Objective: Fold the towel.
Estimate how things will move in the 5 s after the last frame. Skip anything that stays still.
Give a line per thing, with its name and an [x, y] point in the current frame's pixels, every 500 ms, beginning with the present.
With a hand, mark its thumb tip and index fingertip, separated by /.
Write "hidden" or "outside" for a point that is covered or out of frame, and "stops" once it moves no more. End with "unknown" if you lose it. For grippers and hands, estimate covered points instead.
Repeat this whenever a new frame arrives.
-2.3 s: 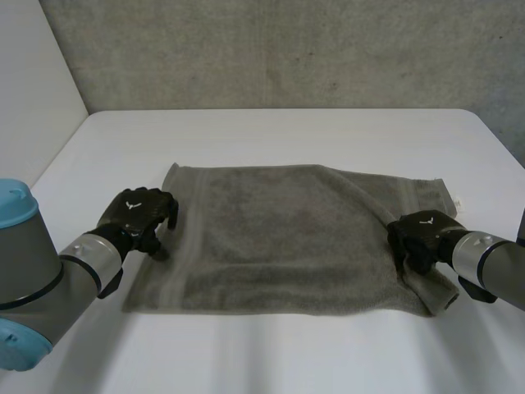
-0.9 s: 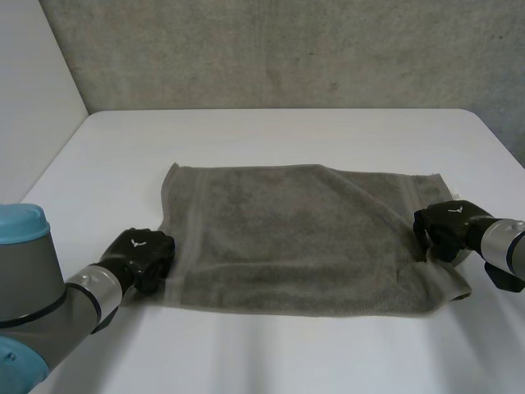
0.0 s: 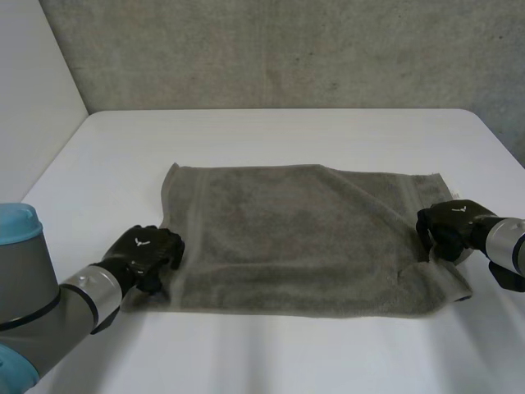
grey towel: [297, 240] [299, 240] [301, 245] [301, 263] [296, 255] [291, 247] [291, 243] [307, 250] stops
left robot hand: [162, 295]/[176, 267] [153, 288]/[166, 266] [143, 282]/[154, 265] [131, 278]/[141, 263] [127, 266]/[136, 252] [124, 254]/[130, 240] [128, 248]/[133, 236] [152, 263]/[158, 254] [150, 254]/[157, 245] [151, 248]/[157, 240] [153, 249]/[159, 240]
right robot hand: [442, 259]/[428, 254] [440, 258]/[427, 253] [445, 262]/[432, 257] [467, 274]/[452, 272] [455, 261]/[441, 260] [444, 248]/[430, 247] [434, 237]/[417, 230] [439, 246]/[406, 211] [470, 288]/[438, 256] [483, 311]/[452, 280] [464, 302]/[434, 270]

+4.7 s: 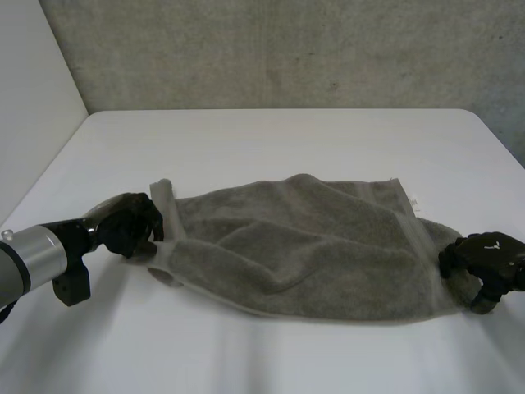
grey towel: [307, 250] [304, 249] [304, 249] [304, 249] [304, 249] [304, 249] [304, 249] [304, 249] [301, 247] [296, 247] [284, 200]
left robot hand: [153, 249]/[159, 240] [153, 249]/[158, 240] [153, 249]/[159, 240] [153, 249]/[159, 241] [153, 250]/[160, 242] [153, 250]/[160, 242] [153, 250]/[160, 242] [153, 250]/[159, 242] [152, 248]/[158, 240] [140, 244]/[146, 235] [126, 243]/[131, 233]
right robot hand: [477, 309]/[445, 277] [455, 297]/[426, 266] [450, 296]/[422, 268] [452, 292]/[427, 266] [455, 287]/[431, 263] [455, 285]/[433, 265] [452, 286]/[433, 269] [450, 286]/[433, 273] [453, 273]/[441, 263] [470, 261]/[459, 254] [485, 270]/[472, 264]

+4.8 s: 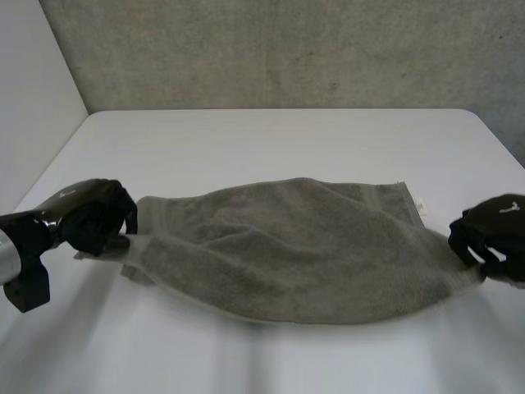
grey towel: [295, 252] [267, 122] [253, 154] [261, 202] [268, 228] [272, 242] [271, 239] [270, 238] [269, 238] [271, 238] [283, 239]
left robot hand: [126, 243]/[131, 233] outside [90, 163]/[95, 147] [57, 187]/[63, 171] [84, 212]/[90, 199] [115, 224]/[122, 210] [128, 222]/[139, 194] [123, 228]/[136, 193] [124, 251]/[137, 213] [132, 279]/[142, 244] [136, 282]/[144, 247]
right robot hand: [485, 270]/[472, 264] outside [412, 181]/[399, 175] [485, 172]/[473, 165] [452, 183]/[442, 177] [408, 190]/[399, 185] [395, 185]/[387, 180] [406, 193]/[382, 154] [420, 224]/[387, 170] [433, 258]/[410, 222] [449, 250]/[438, 232]

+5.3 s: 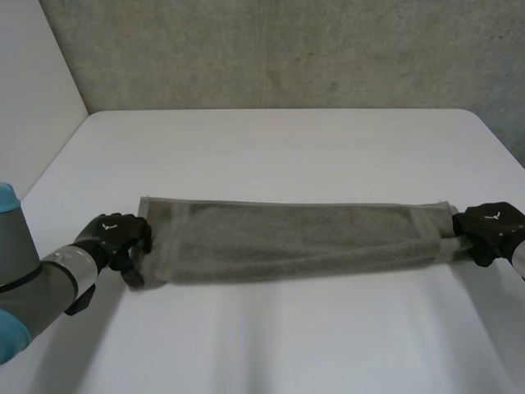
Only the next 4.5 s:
grey towel: [299, 240] [349, 247] [320, 245] [285, 251] [279, 252] [277, 249] [247, 251] [235, 257] stops
left robot hand: [139, 285]/[148, 250] [151, 288]/[167, 237] [144, 232]/[158, 164] [148, 245]/[162, 177] [161, 249]/[176, 181] [166, 257]/[183, 187] [158, 219]/[171, 145] [165, 210]/[173, 137] [201, 243]/[208, 179] [208, 294]/[209, 238]
right robot hand: [469, 252]/[458, 235] outside [359, 176]/[348, 160] [212, 263]/[193, 239] [345, 244]/[302, 193] [362, 268]/[342, 238] [234, 276]/[211, 252] [220, 294]/[185, 256] [297, 274]/[260, 208] [278, 279]/[261, 218]

